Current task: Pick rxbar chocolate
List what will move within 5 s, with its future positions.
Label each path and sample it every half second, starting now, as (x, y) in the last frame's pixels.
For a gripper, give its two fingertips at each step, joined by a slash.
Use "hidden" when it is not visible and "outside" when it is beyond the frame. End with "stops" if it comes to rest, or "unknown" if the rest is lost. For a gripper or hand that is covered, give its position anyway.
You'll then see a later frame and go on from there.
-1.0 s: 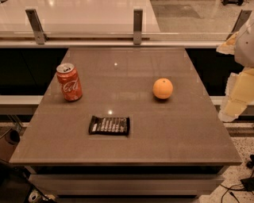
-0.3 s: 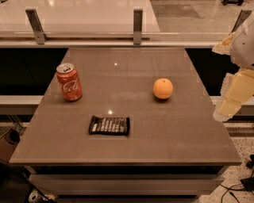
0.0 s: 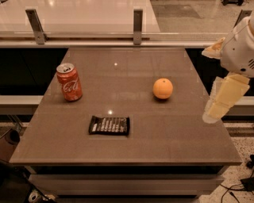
robot gripper: (203, 53)/(207, 119) (185, 63)/(189, 126) (167, 73)/(169, 132) (155, 79)/(157, 134) (148, 83)/(147, 138) (143, 86)/(139, 140) (141, 88)/(134, 142) (133, 90)/(127, 143) (128, 93)/(120, 147) (126, 97)/(116, 153) (122, 101)/(113, 150)

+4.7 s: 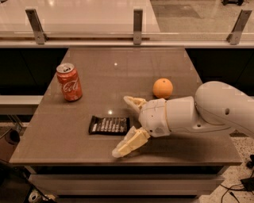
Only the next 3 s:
black RXBAR chocolate bar: (109, 126) (109, 126) (109, 126) (108, 127) (108, 128) (109, 121) (111, 114)
robot gripper: (125, 98)/(115, 154) (120, 103)/(112, 149) (117, 108)/(110, 144) (114, 112)/(108, 139) (110, 117)/(107, 134) (112, 110)/(109, 127) (113, 103)/(110, 120)

